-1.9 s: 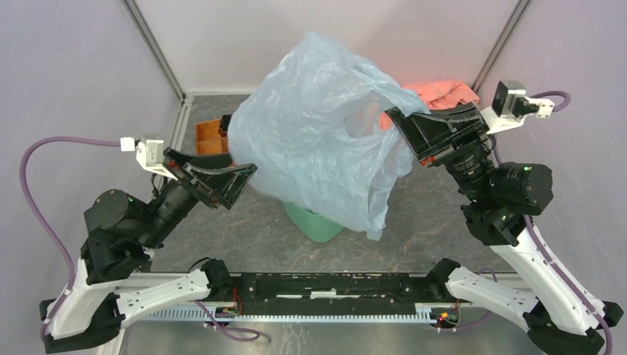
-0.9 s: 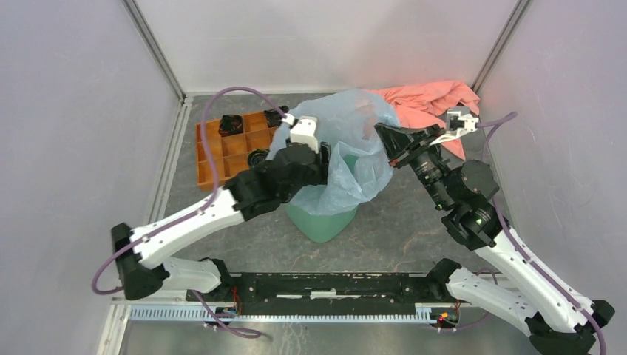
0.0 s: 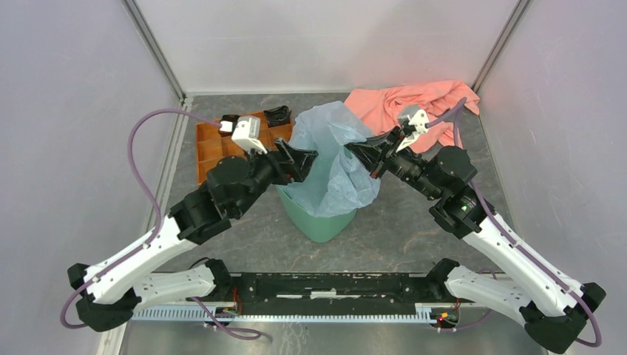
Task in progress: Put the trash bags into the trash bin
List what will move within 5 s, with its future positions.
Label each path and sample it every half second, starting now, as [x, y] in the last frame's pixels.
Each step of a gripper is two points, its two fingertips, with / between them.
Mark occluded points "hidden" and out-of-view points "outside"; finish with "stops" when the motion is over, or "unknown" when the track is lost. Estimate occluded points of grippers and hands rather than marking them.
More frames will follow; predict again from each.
light blue plastic trash bag: [332, 162] [332, 162] [331, 162] [324, 165] [319, 168] [319, 170] [319, 165] [321, 163] stops
robot's left gripper: [294, 152]/[316, 152] [313, 175]/[339, 177] [299, 162]/[325, 164] [284, 147]/[312, 147] [261, 146]/[287, 143] [257, 151]/[285, 149] [258, 163]/[281, 161] [293, 163]/[317, 162] [302, 159]/[308, 159] [291, 151]/[291, 151] [269, 157]/[278, 156]
robot's right gripper: [347, 141]/[347, 141] [340, 144]/[340, 144] [342, 149]/[342, 149] [321, 151]/[321, 151] [306, 183]/[306, 183] [307, 193]/[307, 193] [306, 175]/[306, 175] [313, 169]/[313, 168] [313, 167]/[314, 165] [323, 169]/[337, 153] [327, 159]/[327, 159]

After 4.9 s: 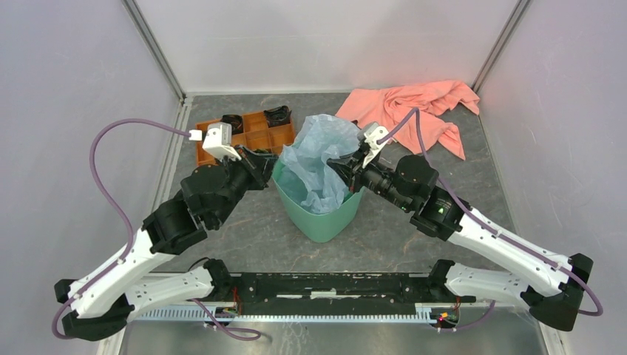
robot's left gripper: [275, 155]/[276, 155] [284, 163]/[311, 162] [282, 160]/[282, 160] [243, 153]/[243, 153] [237, 163]/[237, 163] [245, 169]/[245, 169] [247, 169]/[247, 169] [245, 169]/[245, 169] [246, 170]/[246, 170] [243, 165]/[243, 165] [238, 161]/[238, 161]
robot's right gripper: [328, 159]/[328, 159] [323, 159]/[323, 159] [335, 157]/[335, 157] [364, 153]/[364, 153] [380, 170]/[392, 165] [364, 188]/[388, 178] [359, 204]/[375, 196] [344, 214]/[351, 210] [355, 208]/[355, 208] [363, 223]/[363, 223] [378, 217]/[378, 217]

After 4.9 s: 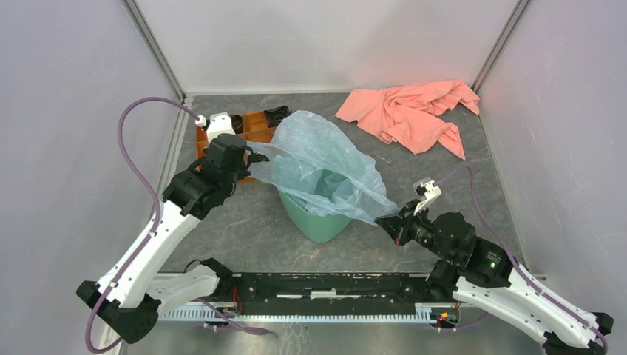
robot's left gripper: [237, 161]/[237, 161] [227, 162]/[227, 162] [238, 174]/[238, 174] [259, 169]/[259, 169] [258, 173]/[258, 173] [259, 175]/[259, 175] [262, 186]/[262, 186] [261, 184]/[262, 183] [226, 175]/[254, 170] [296, 134]/[321, 152] [320, 132]/[331, 158]
robot's right gripper: [376, 218]/[376, 218] [368, 236]/[368, 236] [373, 238]/[373, 238] [370, 215]/[382, 210] [367, 213]/[386, 195] [379, 177]/[381, 176] [382, 142]/[382, 142] [365, 177]/[365, 177] [366, 171]/[369, 169] stops

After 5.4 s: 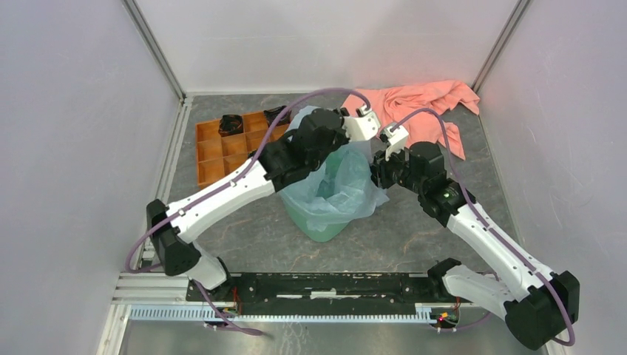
light blue plastic trash bag: [329, 172] [317, 172] [312, 174] [312, 175] [313, 173] [316, 175] [318, 178] [318, 180] [318, 184] stops
robot's left gripper: [330, 116]/[332, 120] [315, 116]/[315, 116] [296, 128]/[301, 129] [252, 117]/[279, 119] [232, 173]/[257, 169] [259, 180]/[265, 179] [271, 203]/[271, 203] [282, 212]/[282, 212] [273, 215]/[273, 215] [268, 228]/[268, 228] [263, 226]/[263, 226]
robot's right gripper: [364, 169]/[369, 166] [364, 170]/[368, 167] [362, 166]/[365, 163] [362, 174]/[364, 173] [360, 175]/[362, 174] [358, 176]/[360, 175] [358, 183]/[361, 182] [356, 182]/[358, 181] [361, 197]/[363, 196] [373, 185]/[387, 178] [358, 220]/[370, 216]

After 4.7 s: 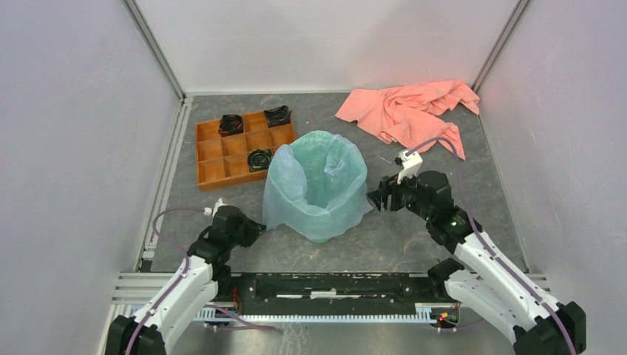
robot's left gripper: [265, 228]/[265, 228] [262, 227]/[262, 227] [261, 228]/[261, 228] [261, 225]/[261, 225] [254, 226]/[254, 226] [251, 227]/[251, 227] [250, 227]/[250, 227] [250, 229]/[250, 229] [249, 228]/[249, 228] [247, 224]/[247, 224] [245, 220]/[245, 220]
robot's right gripper: [369, 193]/[385, 186] [360, 217]/[372, 213] [381, 134]/[402, 124] [309, 184]/[322, 167] [309, 202]/[320, 185] [304, 208]/[314, 191] [312, 180]/[318, 171] [305, 179]/[309, 174] [306, 192]/[318, 175] [305, 203]/[315, 187] [306, 205]/[317, 191]

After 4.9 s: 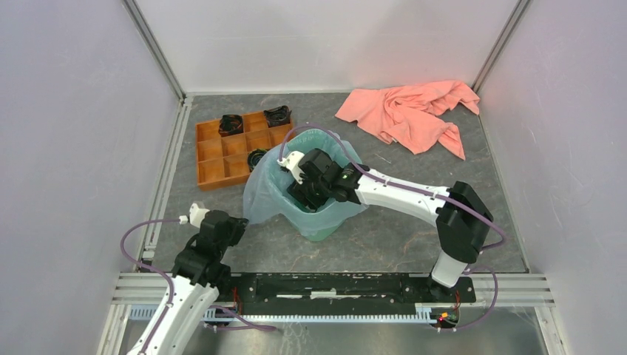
robot's left gripper: [245, 220]/[245, 220] [244, 220]/[244, 220] [244, 218]/[244, 218] [245, 219]/[245, 219] [244, 220]/[244, 220] [236, 215]/[241, 205] [205, 211]/[213, 194] [152, 203]/[167, 186] [150, 198]/[172, 186] [160, 192]/[184, 182] [159, 187]/[183, 181]
robot's right gripper: [305, 205]/[316, 190] [310, 203]/[315, 196] [303, 204]/[309, 196] [304, 187]/[316, 172] [344, 189]/[363, 166] [347, 219]/[366, 196] [341, 218]/[346, 211] [342, 219]/[356, 195] [385, 157]/[417, 145] [364, 151]/[386, 148] [344, 177]/[358, 176]

